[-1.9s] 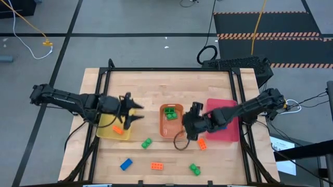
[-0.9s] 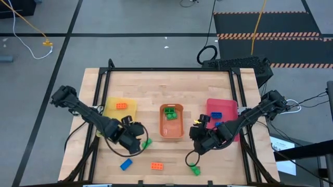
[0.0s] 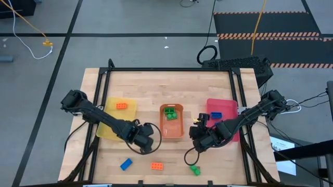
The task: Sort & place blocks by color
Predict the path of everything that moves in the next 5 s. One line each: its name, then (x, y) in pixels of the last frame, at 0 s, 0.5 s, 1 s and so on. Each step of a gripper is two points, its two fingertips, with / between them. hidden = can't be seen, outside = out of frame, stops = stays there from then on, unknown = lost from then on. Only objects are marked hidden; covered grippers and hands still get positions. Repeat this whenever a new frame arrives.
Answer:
robot's left gripper: (146, 133)/(149, 141) (141, 130)/(147, 141) (144, 133)/(149, 145) (143, 136)/(148, 146) (146, 136)/(147, 141) (154, 127)/(155, 132) (165, 117)/(166, 124) (167, 115)/(168, 123) (166, 115)/(168, 128) (166, 116)/(167, 130) (162, 118)/(162, 133)
robot's right gripper: (193, 135)/(194, 124) (192, 133)/(193, 122) (192, 133)/(193, 122) (193, 133)/(194, 122) (191, 131)/(192, 121) (191, 130)/(192, 120) (190, 130)/(191, 120) (190, 130)/(191, 120) (190, 130)/(191, 120) (190, 130)/(191, 120) (196, 138)/(199, 128)

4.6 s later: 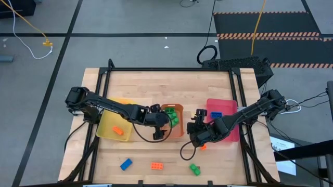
orange block: (202, 144) (202, 144) (202, 144) (202, 144) (202, 144) (202, 144) (202, 143) (199, 142) (187, 141) (175, 136) (166, 124)
robot's left gripper: (165, 116)/(167, 130) (163, 121)/(162, 136) (168, 127)/(164, 143) (169, 129)/(164, 144) (170, 128)/(164, 144) (169, 129)/(164, 144) (169, 128)/(164, 144) (169, 128)/(165, 143) (163, 117)/(161, 132) (154, 112)/(152, 127) (157, 116)/(154, 130)
robot's right gripper: (190, 130)/(191, 120) (198, 141)/(202, 131) (203, 148)/(209, 141) (203, 149)/(210, 142) (204, 155)/(211, 149) (202, 152)/(209, 146) (201, 148)/(208, 143) (199, 146)/(203, 142) (192, 149)/(194, 146) (175, 140)/(176, 136) (164, 125)/(165, 121)

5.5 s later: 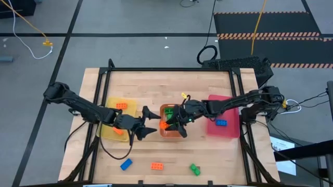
orange block: (164, 125) (161, 125) (161, 126) (161, 127) (158, 125) (145, 119) (127, 108) hidden (128, 118) hidden (127, 118)
robot's left gripper: (161, 118)/(157, 130) (162, 120)/(158, 133) (162, 123)/(160, 130) (161, 126)/(161, 129) (158, 126)/(157, 129) (146, 116)/(146, 120) (124, 106)/(126, 109) (121, 108)/(124, 113) (121, 109)/(126, 118) (144, 131)/(143, 142) (153, 144)/(152, 152)
robot's right gripper: (165, 129)/(164, 126) (161, 128)/(161, 125) (161, 129)/(160, 125) (161, 130)/(160, 126) (161, 131)/(160, 126) (161, 133)/(160, 128) (161, 133)/(159, 128) (163, 132)/(161, 126) (168, 124)/(165, 118) (168, 117)/(167, 111) (168, 112)/(168, 106)

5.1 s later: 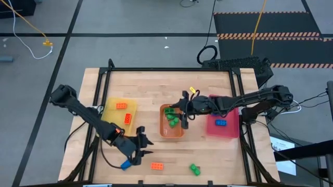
orange block: (157, 166) (157, 166) (157, 166) (157, 166) hidden hidden hidden hidden hidden (115, 116) (115, 116)
robot's left gripper: (154, 145)/(153, 153) (160, 164)/(159, 171) (158, 161)/(157, 169) (158, 160)/(157, 174) (158, 157)/(158, 164) (146, 144)/(147, 149) (121, 115)/(124, 119) (113, 116)/(117, 121) (114, 119)/(121, 128) (123, 129)/(128, 137) (124, 149)/(129, 159)
robot's right gripper: (168, 113)/(169, 107) (178, 136)/(178, 130) (181, 144)/(181, 138) stops

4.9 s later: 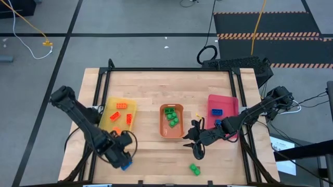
blue block: (126, 164) (126, 164) (126, 164) (126, 164) (127, 164) (128, 163) hidden hidden hidden (173, 132) (173, 132)
robot's left gripper: (125, 146)/(130, 155) (124, 161)/(130, 171) (124, 161)/(130, 171) (120, 160)/(126, 169) (122, 159)/(128, 168) (123, 159)/(129, 168) (134, 162)/(136, 166) (156, 141)/(157, 147) (167, 133)/(167, 140) (174, 127)/(174, 134) (175, 128)/(175, 135)
robot's right gripper: (183, 145)/(183, 139) (183, 145)/(183, 139) (182, 143)/(182, 137) (182, 143)/(182, 137) (182, 143)/(182, 137) (182, 143)/(182, 137) (179, 139)/(179, 133) (176, 141)/(176, 134) (177, 141)/(175, 135) (177, 134)/(175, 130) (176, 134)/(172, 127)

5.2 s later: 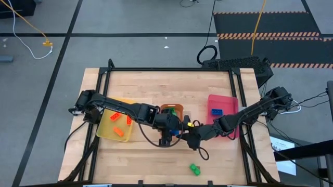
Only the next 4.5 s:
robot's left gripper: (175, 128)/(175, 135) (171, 130)/(171, 131) (169, 119)/(169, 125) (169, 123)/(168, 132) (169, 124)/(168, 132) (169, 121)/(169, 129) (169, 125)/(169, 125) (168, 125)/(168, 128) (170, 122)/(169, 130) (169, 119)/(168, 128)
robot's right gripper: (175, 136)/(172, 129) (177, 136)/(173, 130) (180, 120)/(180, 112) (201, 106)/(208, 98) stops

